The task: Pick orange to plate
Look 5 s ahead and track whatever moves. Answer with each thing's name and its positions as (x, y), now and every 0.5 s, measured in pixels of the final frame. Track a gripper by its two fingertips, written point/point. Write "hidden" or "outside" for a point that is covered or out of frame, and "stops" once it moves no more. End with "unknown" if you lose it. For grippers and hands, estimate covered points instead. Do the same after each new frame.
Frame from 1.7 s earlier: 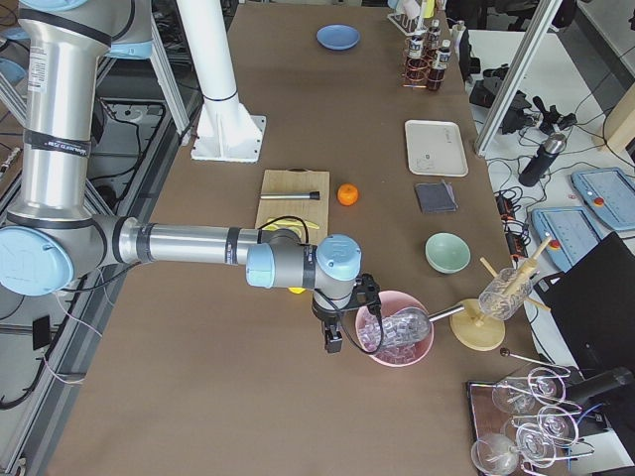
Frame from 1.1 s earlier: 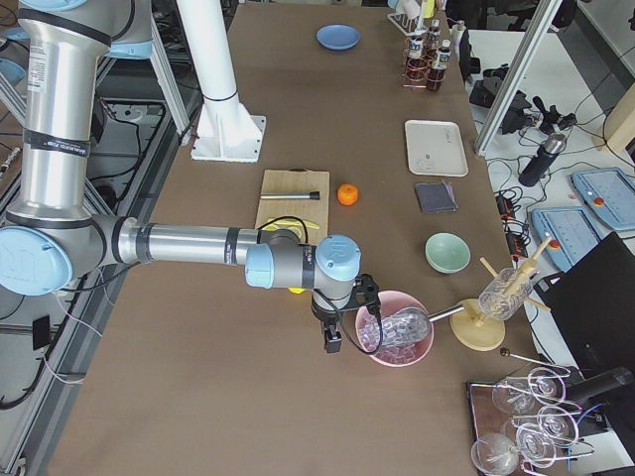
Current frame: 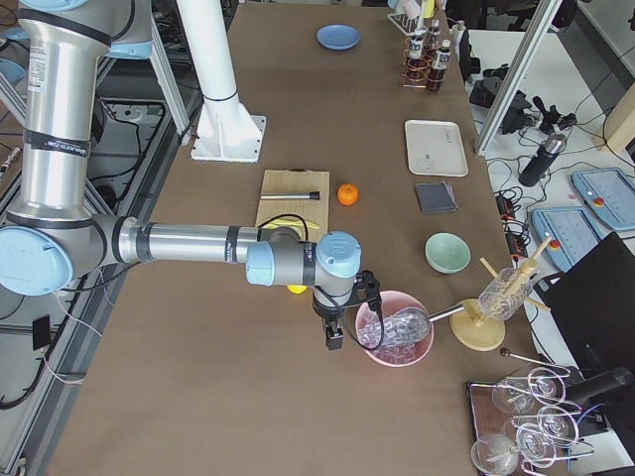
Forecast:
blue plate: (338, 37) (338, 37) (338, 37) (338, 37) (338, 37) (339, 37) (339, 38) (340, 40) (341, 43) (345, 55) (342, 77)
left gripper (near arm): (334, 349)/(333, 342) (334, 348)/(333, 341) (334, 347)/(333, 340) (336, 349)/(335, 342) (340, 354)/(338, 347) (343, 357)/(340, 350) (344, 355)/(341, 348) (345, 352)/(342, 345) (346, 338)/(344, 331) (352, 285)/(350, 279) (352, 247)/(351, 241)
right gripper (far arm): outside outside (341, 9)/(341, 6) (341, 13)/(341, 10) (340, 22)/(340, 18) (340, 28)/(340, 24) (341, 28)/(341, 25) (342, 28)/(342, 25) (343, 31)/(343, 28) (344, 42)/(344, 39) (340, 63)/(340, 60)

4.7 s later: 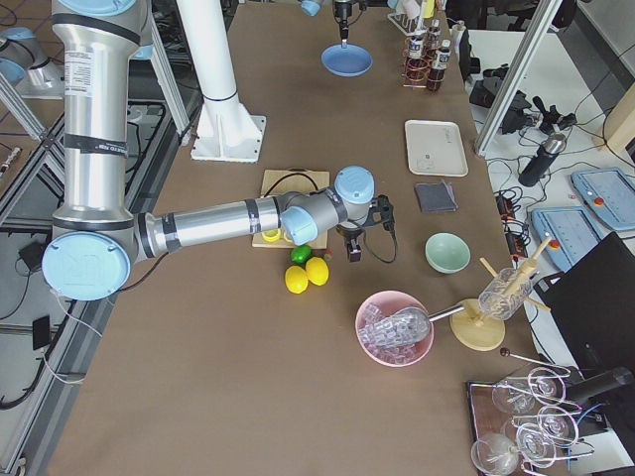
blue plate: (346, 60) (339, 90) (332, 120) (329, 137) stops
orange fruit: (347, 194) (347, 194) (347, 194) (347, 194) (347, 194) (347, 192) (347, 189) (347, 185) (334, 151) (328, 140) (326, 140)
left gripper (near arm): (354, 262)/(353, 256) (350, 236)/(349, 229) (345, 209)/(345, 202) (344, 198)/(344, 189) (346, 201)/(346, 190) (347, 199)/(347, 188) (348, 195)/(347, 184) (348, 190)/(347, 180) (334, 155)/(334, 146) (328, 144)/(328, 135) (326, 145)/(326, 135)
right gripper (far arm): (344, 47)/(344, 44) (336, 76)/(336, 72) (328, 105)/(328, 101) (324, 121)/(323, 117) (324, 124)/(323, 121) (324, 125)/(323, 122) (324, 126)/(323, 121) (324, 125)/(324, 120) (325, 115)/(325, 110) (330, 106)/(330, 101) (337, 97)/(337, 93)

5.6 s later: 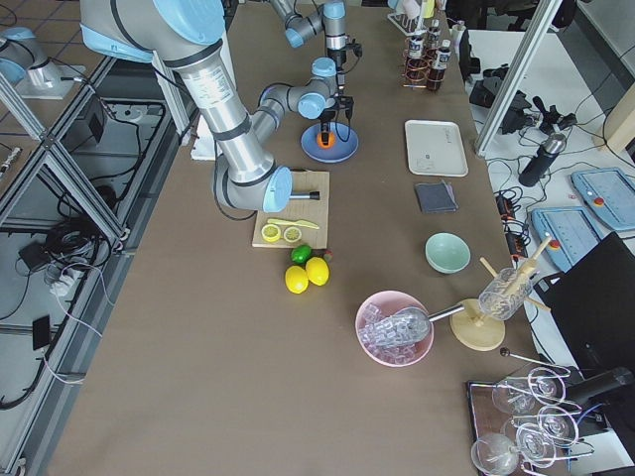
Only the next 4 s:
left gripper (near arm): (325, 145)/(325, 134) (344, 177)/(343, 168) (363, 209)/(361, 201) (365, 268)/(363, 261) (352, 354)/(349, 347) (352, 369)/(349, 361) (355, 369)/(351, 361) stops
right gripper (far arm): (340, 92)/(340, 88) (346, 69)/(346, 65) (351, 45)/(351, 42) (351, 27)/(351, 24) (344, 14)/(344, 11) outside outside outside outside

